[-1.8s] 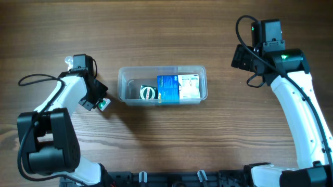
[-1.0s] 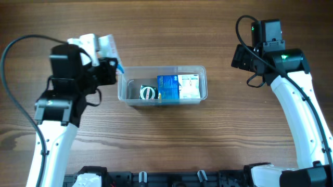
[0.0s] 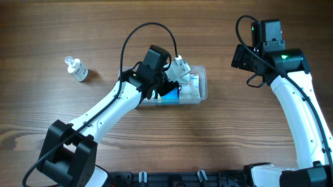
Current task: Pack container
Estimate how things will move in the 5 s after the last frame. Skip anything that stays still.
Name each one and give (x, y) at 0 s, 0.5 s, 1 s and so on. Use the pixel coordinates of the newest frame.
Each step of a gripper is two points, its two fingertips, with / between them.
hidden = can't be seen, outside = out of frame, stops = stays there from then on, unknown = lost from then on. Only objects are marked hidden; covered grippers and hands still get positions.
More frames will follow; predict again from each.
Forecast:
small white bottle: (77, 69) (77, 69) (77, 69) (77, 69) (77, 69) (77, 69) (77, 69) (77, 69) (78, 70) (77, 66) (100, 58)
robot's left gripper: (172, 71)/(178, 83) (174, 72)/(176, 74) (174, 75)/(177, 77) (163, 70)/(165, 71) (163, 78)/(164, 79) (159, 65)/(159, 65) (58, 65)/(85, 52) (63, 60)/(90, 57) (73, 68)/(92, 66) (78, 65)/(84, 64) (96, 48)/(103, 48)

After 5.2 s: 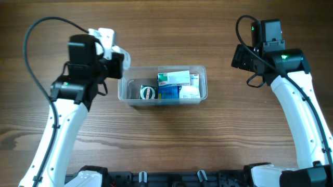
small white bottle: (118, 57) (127, 72) (131, 77) (131, 76) hidden hidden hidden hidden (134, 77) stops
robot's left gripper: (116, 55)/(123, 56) (126, 70)/(133, 71) (128, 73)/(135, 73) (130, 72)/(137, 72) (134, 73)/(141, 74) (135, 74)/(141, 75) (131, 76)/(143, 77) (129, 72)/(143, 73) (91, 59)/(120, 52) (75, 70)/(103, 57) (75, 70)/(103, 57)

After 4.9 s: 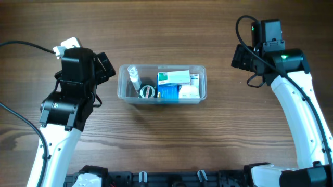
robot's left gripper: (75, 70)/(103, 57) (75, 70)/(103, 57) (75, 70)/(103, 57) (75, 70)/(103, 57) (75, 70)/(103, 57) (75, 70)/(103, 57) (75, 70)/(103, 57) (61, 70)/(91, 57) (54, 82)/(86, 67) (86, 83)/(113, 77) (87, 84)/(114, 82)
robot's right gripper: (240, 57)/(270, 63) (245, 54)/(276, 62) (261, 83)/(286, 91) (243, 90)/(268, 91) (235, 94)/(260, 95) stops

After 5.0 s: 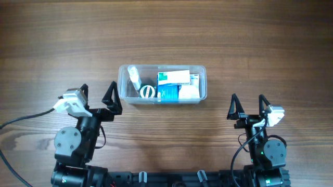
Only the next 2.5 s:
robot's left gripper: (87, 84)/(114, 82) (91, 93)/(116, 92) (95, 96)/(119, 97) (93, 100)/(116, 98) stops

